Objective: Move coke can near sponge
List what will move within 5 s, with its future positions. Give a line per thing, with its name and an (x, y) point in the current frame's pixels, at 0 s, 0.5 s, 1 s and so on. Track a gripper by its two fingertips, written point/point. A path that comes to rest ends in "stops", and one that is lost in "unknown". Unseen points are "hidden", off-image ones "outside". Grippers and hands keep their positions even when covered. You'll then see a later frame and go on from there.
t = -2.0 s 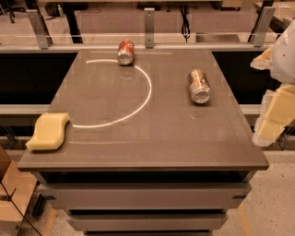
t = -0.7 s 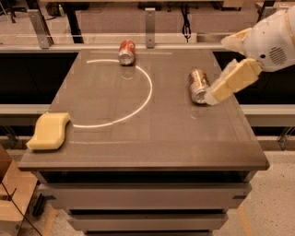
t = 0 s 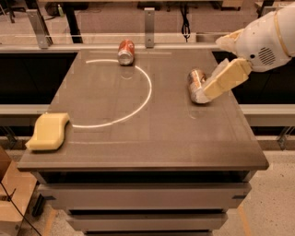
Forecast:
robot gripper: (198, 97)/(218, 42) (180, 87)/(205, 35) (162, 76)/(193, 34) (149, 68)/(184, 35) (144, 63)/(177, 36) (133, 58)/(166, 36) (121, 53)/(154, 36) (110, 53)/(144, 38) (105, 54)/(140, 41) (102, 55)/(137, 44) (102, 57)/(137, 46)

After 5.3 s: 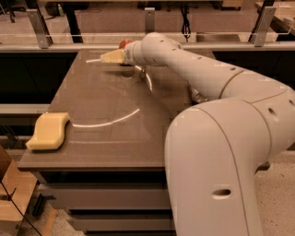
red coke can: (126, 52) (125, 52) (123, 51) (135, 37) (142, 30) (130, 29) (120, 38) (112, 53) (104, 68) (98, 81) (93, 93)
robot gripper: (102, 58)/(137, 47) (107, 57)/(135, 48) (114, 54)/(130, 50) (127, 41)/(141, 35) (136, 36)/(147, 28) (126, 36)/(136, 27) (118, 47)/(127, 36) (111, 62)/(119, 50) (104, 77)/(112, 65) (98, 89)/(105, 77) (93, 102)/(100, 89)

